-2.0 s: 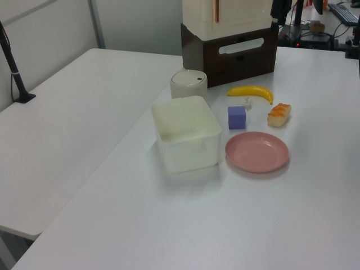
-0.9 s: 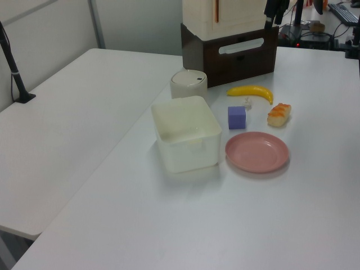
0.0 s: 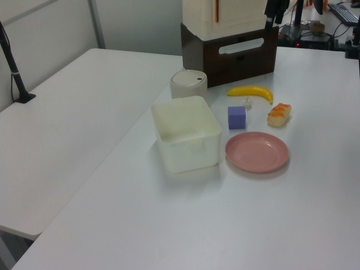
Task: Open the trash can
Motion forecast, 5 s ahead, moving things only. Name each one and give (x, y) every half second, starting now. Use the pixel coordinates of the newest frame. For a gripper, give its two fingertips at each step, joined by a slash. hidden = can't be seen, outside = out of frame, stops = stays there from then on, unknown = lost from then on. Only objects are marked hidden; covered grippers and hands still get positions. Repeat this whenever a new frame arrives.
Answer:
gripper: (278, 24)/(268, 29) (279, 24)/(269, 30) (278, 24)/(269, 31) (276, 29)/(269, 34) (269, 35)/(267, 36) (243, 53)/(243, 53) (220, 62)/(219, 62) (208, 59)/(207, 59) (203, 69)/(203, 69) (199, 74)/(199, 74) (199, 74)/(199, 75)

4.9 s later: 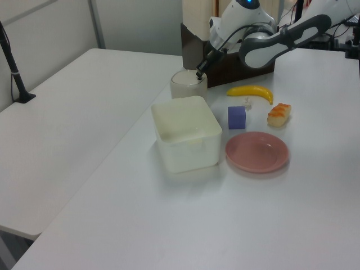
cream trash can lid: (188, 77) (188, 77) (188, 77) (186, 73) (178, 64) stops
gripper: (199, 74)/(199, 75) (199, 75)/(198, 75) (199, 75)/(199, 75) (197, 68)/(197, 68) (204, 45)/(204, 45) (242, 31)/(241, 32) (270, 15)/(258, 19) (274, 25)/(262, 32) (277, 26)/(270, 35) (276, 26)/(271, 35) (280, 22)/(274, 31)

